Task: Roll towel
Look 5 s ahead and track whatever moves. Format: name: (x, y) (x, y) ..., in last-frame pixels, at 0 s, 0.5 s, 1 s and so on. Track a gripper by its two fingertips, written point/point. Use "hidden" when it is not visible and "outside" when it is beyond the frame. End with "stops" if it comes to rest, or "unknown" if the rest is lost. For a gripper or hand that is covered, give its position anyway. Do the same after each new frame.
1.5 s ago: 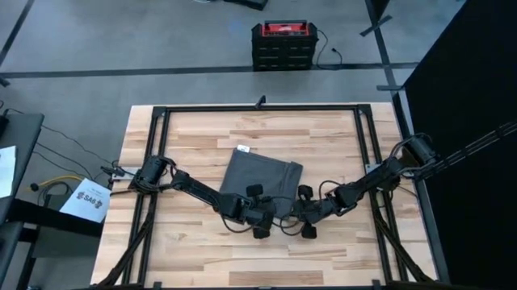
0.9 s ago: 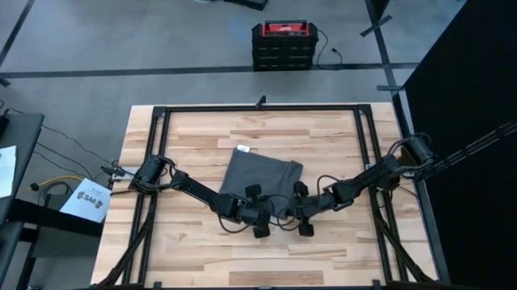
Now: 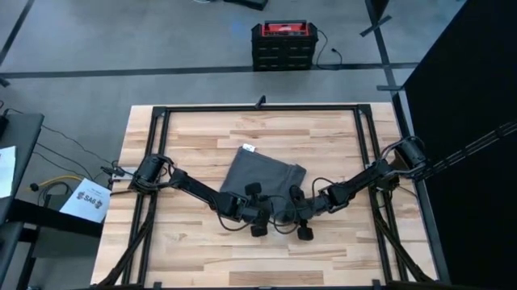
gray towel: (262, 184) (262, 184) (262, 184) (262, 185) (260, 190) stops
left gripper: (271, 209)/(271, 213) (273, 211)/(274, 215) (276, 213)/(277, 216) (277, 216)/(278, 219) (275, 220)/(276, 223) stops
right gripper: (279, 214)/(279, 217) (282, 212)/(283, 216) (285, 210)/(286, 215) (285, 201)/(286, 206) (280, 181)/(280, 185) (281, 172)/(281, 176) (295, 165)/(295, 167) (289, 171)/(289, 174) (284, 173)/(284, 176) stops

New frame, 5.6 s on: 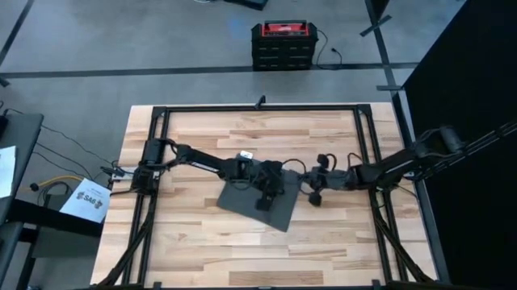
right gripper: (297, 176)/(297, 178) (306, 201)/(306, 204) (299, 205)/(299, 207) (295, 206)/(295, 209) (293, 203)/(293, 205) (298, 190)/(298, 202) (295, 188)/(295, 201) stops

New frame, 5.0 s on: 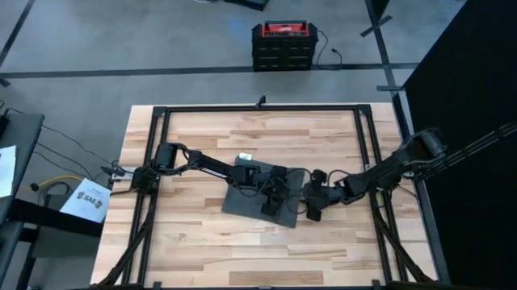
left gripper: (277, 199)/(276, 202) (277, 199)/(276, 202) (272, 199)/(271, 202) (276, 177)/(275, 180) (277, 176)/(276, 179) (277, 176)/(276, 179) (277, 176)/(276, 179) (277, 176)/(276, 179) (277, 176)/(276, 179) (277, 176)/(276, 179) (276, 183)/(275, 186)
right gripper: (294, 190)/(294, 201) (291, 189)/(291, 201) (304, 188)/(305, 199) (297, 184)/(297, 196) (296, 176)/(295, 188) (300, 172)/(300, 184) (293, 168)/(292, 182) (292, 169)/(292, 183) (292, 169)/(291, 184) (293, 170)/(292, 183) (294, 177)/(294, 190)

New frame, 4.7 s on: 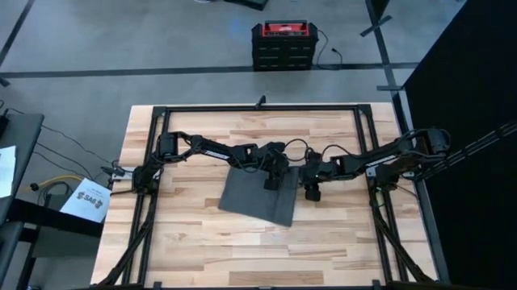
left gripper: (277, 176)/(276, 179) (275, 188)/(274, 191) (275, 198)/(275, 201) (278, 205)/(277, 208) (279, 206)/(279, 209) (280, 202)/(279, 205) (277, 181)/(277, 184) (275, 182)/(274, 185) stops
right gripper: (294, 170)/(293, 184) (295, 181)/(294, 195) (294, 188)/(294, 201) (293, 192)/(293, 205) (289, 191)/(289, 203) (292, 191)/(292, 197) (292, 186)/(292, 191) (292, 185)/(292, 191) (292, 184)/(292, 191) (291, 179)/(291, 191) (291, 178)/(291, 190)

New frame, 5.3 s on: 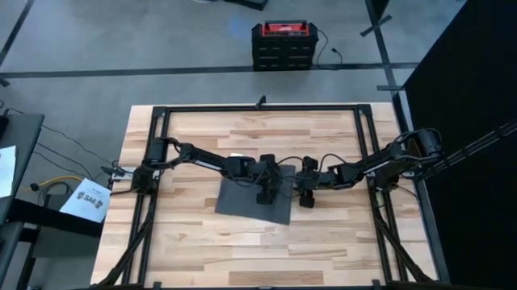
gray towel: (256, 189) (256, 186) (254, 187) (251, 186) (252, 187) (253, 187) (251, 187) (250, 187) (248, 187) (241, 187) (236, 186)
left gripper: (275, 184)/(274, 187) (275, 181)/(274, 184) (273, 181)/(273, 184) (271, 181)/(271, 184) (271, 181)/(271, 184) (272, 181)/(271, 184) (272, 181)/(271, 184) (271, 181)/(270, 184) (268, 184)/(267, 187) (266, 192)/(266, 195) (256, 201)/(258, 204)
right gripper: (291, 178)/(291, 190) (287, 176)/(287, 189) (281, 178)/(282, 190) (276, 180)/(278, 192) (281, 179)/(281, 192) (283, 179)/(284, 191) (279, 178)/(280, 190) (276, 178)/(277, 189) (273, 180)/(273, 188) (263, 183)/(263, 187) (255, 181)/(255, 185)

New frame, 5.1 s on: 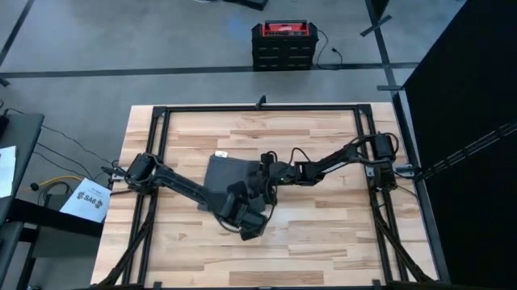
gray towel: (235, 185) (227, 182) (225, 176) (224, 176) (223, 176) stops
left gripper: (254, 203)/(256, 205) (244, 202)/(246, 205) (244, 210)/(246, 213) (237, 200)/(251, 205) (226, 197)/(246, 201) (222, 196)/(240, 198) (229, 196)/(234, 197) (228, 196)/(238, 198) (225, 197)/(242, 201) (228, 199)/(246, 204) (255, 201)/(263, 203)
right gripper: (253, 181)/(253, 184) (242, 177)/(242, 180) (240, 171)/(240, 174) stops

